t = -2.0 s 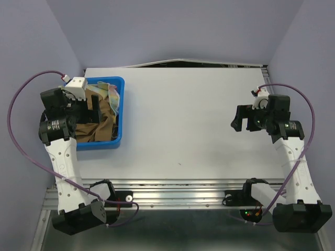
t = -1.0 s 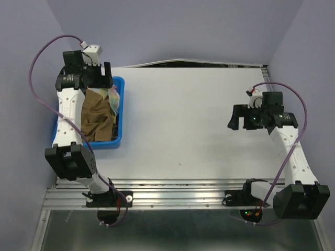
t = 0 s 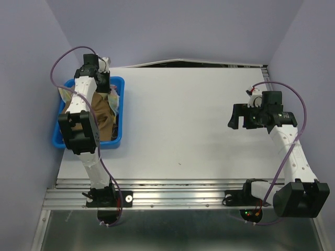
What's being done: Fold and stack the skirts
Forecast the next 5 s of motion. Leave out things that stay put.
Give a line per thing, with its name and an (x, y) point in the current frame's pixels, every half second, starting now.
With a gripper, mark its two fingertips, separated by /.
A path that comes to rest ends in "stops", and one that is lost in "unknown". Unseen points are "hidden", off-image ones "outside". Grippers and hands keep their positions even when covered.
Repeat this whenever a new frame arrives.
pastel floral skirt: (97, 95) (95, 88) (120, 83) (154, 84) (174, 121) (180, 135) (175, 135) (173, 136) (172, 137) (171, 137) (170, 132)
robot's left gripper: (110, 92)/(110, 92) (86, 61)/(86, 61) (74, 28)/(74, 28) (144, 31)/(144, 31) (178, 88)/(178, 88) (193, 99)/(193, 99) (166, 101)/(166, 101) (162, 109)/(162, 109) (162, 110)/(162, 110) (156, 108)/(159, 109) (142, 112)/(150, 115)
robot's right gripper: (229, 124)/(245, 123) (229, 123)/(245, 122) (227, 122)/(243, 121) (228, 116)/(243, 114) (226, 119)/(242, 115) (222, 125)/(236, 121) (204, 128)/(214, 122) (182, 139)/(189, 128) (172, 138)/(177, 125) (172, 129)/(172, 129) (176, 112)/(176, 112)

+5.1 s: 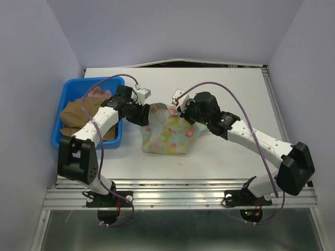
pastel floral skirt: (170, 131) (195, 131) (196, 132) (197, 130) (193, 118) (184, 105) (188, 93) (195, 71) (180, 104) (180, 104) (179, 106)
robot's left gripper: (141, 120)/(149, 123) (141, 121)/(147, 126) (156, 131)/(162, 134) (169, 134)/(172, 135) (151, 103)/(151, 103) (134, 89)/(134, 89) (146, 62)/(146, 62) (144, 62)/(144, 62) (144, 128)/(152, 142) (146, 115)/(151, 118) (145, 115)/(153, 119)
robot's right gripper: (181, 110)/(181, 110) (208, 123)/(208, 123) (208, 125)/(208, 125) (209, 126)/(209, 126) (229, 100)/(229, 100) (230, 96)/(230, 96) (229, 73)/(229, 73) (237, 69)/(243, 66) (225, 126)/(236, 116) (211, 113)/(216, 111) (211, 116)/(215, 114)

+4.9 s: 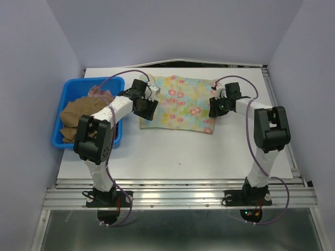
pastel floral skirt: (180, 104) (177, 113) (175, 127) (176, 128) (177, 129) stops
robot's left gripper: (145, 116)/(153, 119) (144, 114)/(153, 118) (145, 116)/(154, 120) (148, 117)/(152, 119) (147, 116)/(153, 119) (147, 101)/(157, 106) (143, 109)/(152, 112) stops
robot's right gripper: (209, 115)/(214, 114) (202, 139)/(205, 136) (201, 122)/(203, 120) (207, 132)/(209, 131) (215, 131)/(218, 129) (204, 112)/(209, 111) (199, 110)/(205, 110) (202, 110)/(202, 110) (208, 112)/(208, 112) (214, 116)/(220, 113) (228, 148)/(233, 143)

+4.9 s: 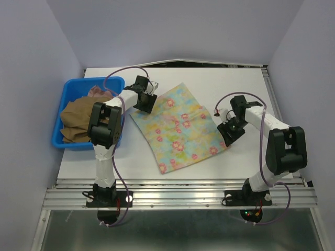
pastel floral skirt: (179, 129) (179, 130) (178, 131) (178, 131) (178, 131) (183, 141) (189, 148) (191, 150) (191, 150) (191, 150) (193, 144)
robot's left gripper: (142, 110)/(150, 113) (142, 110)/(150, 113) (143, 110)/(151, 113) (142, 108)/(152, 113) (140, 115)/(148, 119) (153, 117)/(158, 121) (164, 114)/(170, 119) (161, 92)/(167, 97) (160, 102)/(165, 107) (161, 108)/(164, 110) (162, 106)/(162, 106)
robot's right gripper: (227, 146)/(233, 141) (230, 151)/(231, 150) (235, 158)/(235, 158) (230, 134)/(235, 127) (210, 125)/(214, 122) (211, 157)/(213, 153) (213, 124)/(216, 120) (220, 109)/(224, 106) (221, 110)/(225, 108) (223, 110)/(223, 110) (223, 103)/(223, 103)

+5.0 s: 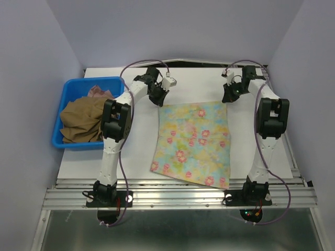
pastel floral skirt: (193, 144) (195, 122) (193, 128) (191, 133) (191, 132) (190, 133) (190, 133) (190, 133) (191, 134) (191, 136) (193, 140)
robot's left gripper: (162, 106)/(162, 106) (159, 88)/(159, 88) (157, 108)/(157, 108) (156, 134)/(156, 134) (157, 120)/(157, 120) (147, 132)/(151, 147) (152, 127)/(156, 138) (156, 135)/(158, 142) (158, 140)/(158, 140) (158, 141)/(158, 141) (159, 152)/(159, 158)
robot's right gripper: (223, 101)/(223, 101) (225, 81)/(225, 81) (229, 98)/(229, 98) (226, 133)/(226, 133) (228, 116)/(228, 116) (226, 149)/(231, 137) (219, 140)/(223, 133) (215, 148)/(218, 142) (218, 145)/(218, 145) (223, 142)/(223, 142) (225, 156)/(226, 154)

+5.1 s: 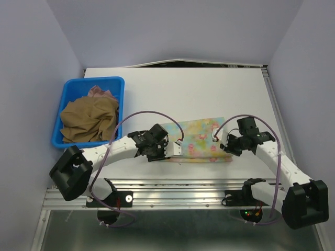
pastel floral skirt: (194, 141) (194, 141) (192, 139) (186, 128) (199, 137) stops
robot's left gripper: (158, 153)/(158, 159) (164, 140)/(166, 144) (161, 117)/(164, 120) (156, 121)/(158, 122) (173, 147)/(176, 151) (174, 140)/(177, 151) (184, 157)/(184, 169) (191, 156)/(190, 167) (192, 160)/(191, 171) (194, 165)/(193, 168) (189, 173)/(189, 173)
robot's right gripper: (225, 151)/(226, 149) (214, 129)/(215, 127) (212, 128)/(213, 127) (194, 105)/(195, 103) (218, 108)/(220, 107) (211, 143)/(212, 143) (212, 143)/(214, 143) (213, 142)/(215, 142) (213, 142)/(215, 142) (213, 142)/(215, 142) (210, 115)/(214, 114)

